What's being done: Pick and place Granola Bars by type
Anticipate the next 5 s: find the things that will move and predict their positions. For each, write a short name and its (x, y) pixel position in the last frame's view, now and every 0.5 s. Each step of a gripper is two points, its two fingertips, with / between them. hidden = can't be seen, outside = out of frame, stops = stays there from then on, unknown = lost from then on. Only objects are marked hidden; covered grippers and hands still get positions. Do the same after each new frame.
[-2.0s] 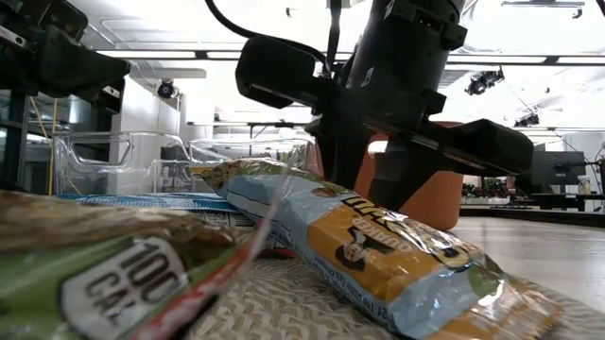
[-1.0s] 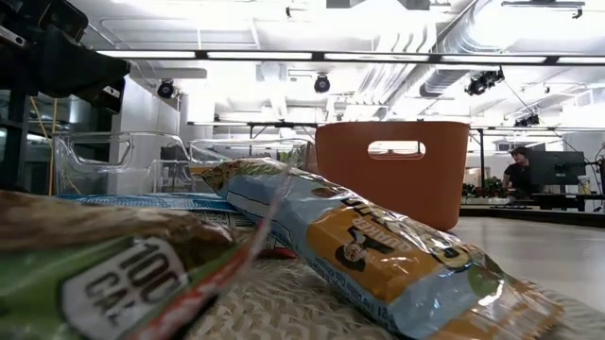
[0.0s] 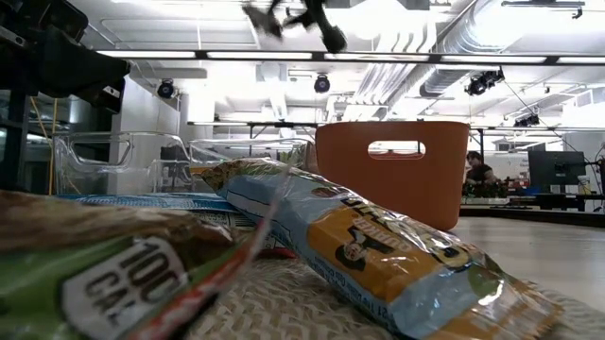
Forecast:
green and tan wrapped granola bar: (262, 20) (265, 69) (268, 119) hidden hidden hidden hidden hidden hidden hidden hidden
robot's right gripper: (262, 22)/(266, 29) (273, 91)/(279, 96) (265, 131)/(272, 136) (279, 143)/(292, 150) (258, 108)/(271, 117) (233, 13)/(235, 25) (277, 9)/(257, 7) (329, 112)/(300, 106) (290, 167)/(261, 164) (275, 197)/(232, 186) (276, 205)/(236, 195)

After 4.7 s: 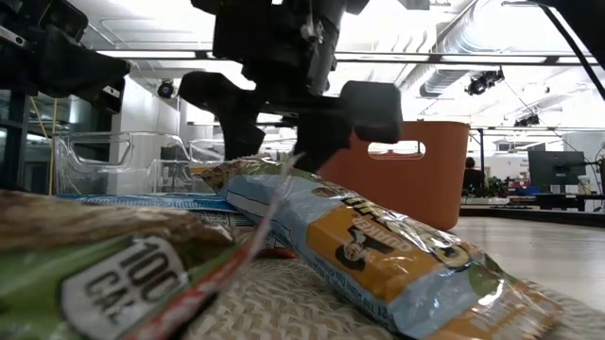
green and tan wrapped granola bar: hidden hidden hidden hidden hidden (232, 59) hidden hidden hidden (245, 51) hidden
robot's right gripper: (284, 207)/(241, 196) (281, 205)/(240, 196) (289, 239)/(247, 231) (290, 238)/(264, 235) (293, 215)/(278, 214) (253, 71)/(240, 81) outside outside outside outside (262, 91)/(271, 93)

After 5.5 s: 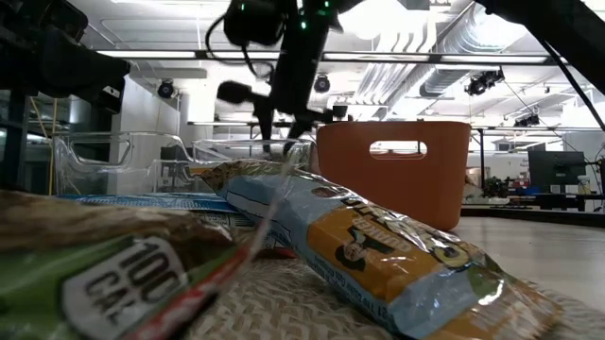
robot's right gripper: (270, 159)/(280, 161) (268, 173)/(281, 177) (248, 162)/(271, 168) (215, 81)/(234, 92) outside outside outside outside (292, 16)/(355, 119) (272, 33)/(337, 124) (249, 62)/(321, 145)

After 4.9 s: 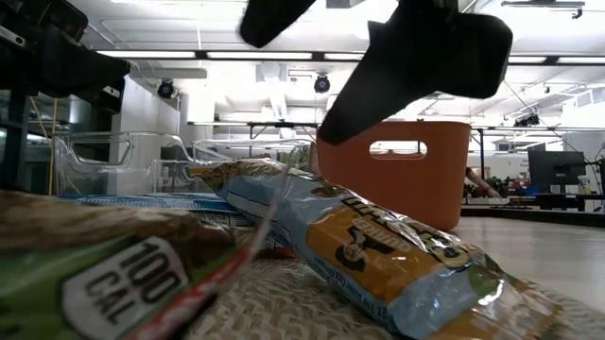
blue and orange Quaker Chewy bar: (371, 244) (373, 245) (376, 248) (373, 250) (368, 229) (345, 130) hidden hidden (239, 33) (246, 68) (257, 126)
robot's right gripper: (262, 41)/(328, 126) (233, 100)/(311, 170) (236, 198)/(320, 241) (254, 208)/(305, 236) (260, 212)/(289, 230) (174, 113)/(203, 143) outside outside outside (275, 80)/(280, 80) (270, 135)/(275, 136)

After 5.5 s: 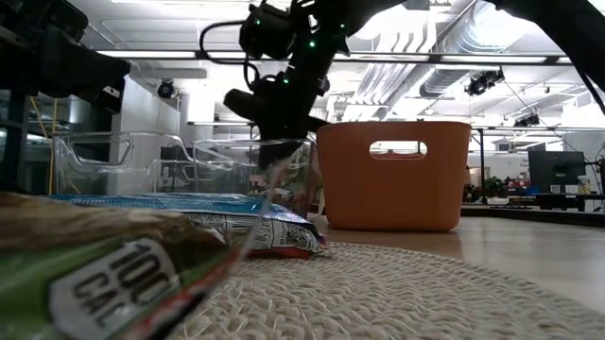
robot's left gripper: (127, 70)/(126, 70) (127, 70)/(126, 70) (127, 70)/(126, 70) (127, 70)/(126, 70) (127, 70)/(126, 70) (127, 70)/(126, 70) (127, 70)/(127, 70) (127, 71)/(127, 71) (129, 69)/(129, 69) (151, 82)/(151, 82) (154, 86)/(154, 86)
robot's right gripper: (265, 168)/(272, 169) (236, 151)/(252, 158) (217, 84)/(232, 95) (252, 29)/(257, 33) outside (411, 12)/(411, 12) (446, 37)/(446, 37) (458, 54)/(458, 54) (458, 68)/(458, 68) (455, 79)/(455, 79) (452, 96)/(452, 96)

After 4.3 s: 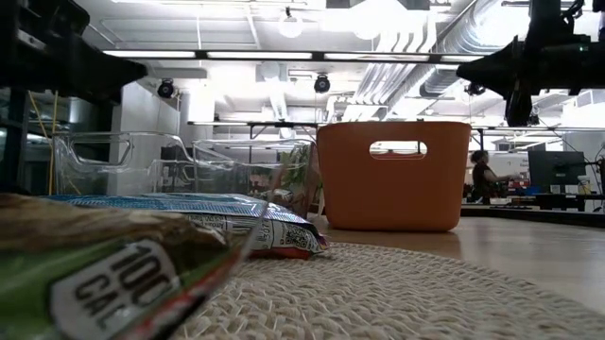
robot's left gripper: (146, 74)/(146, 74) (155, 88)/(155, 88) (153, 52)/(153, 52) outside outside outside outside (152, 40)/(170, 19) (155, 109)/(179, 93) (181, 135)/(209, 120) (198, 170)/(229, 157)
robot's right gripper: (457, 71)/(457, 71) (452, 86)/(452, 86) (452, 98)/(452, 98) (452, 99)/(452, 99) (452, 99)/(452, 99) (452, 99)/(452, 99) (452, 99)/(452, 99) (452, 99)/(452, 99) (452, 100)/(452, 100) (452, 102)/(452, 102) (452, 107)/(452, 107)

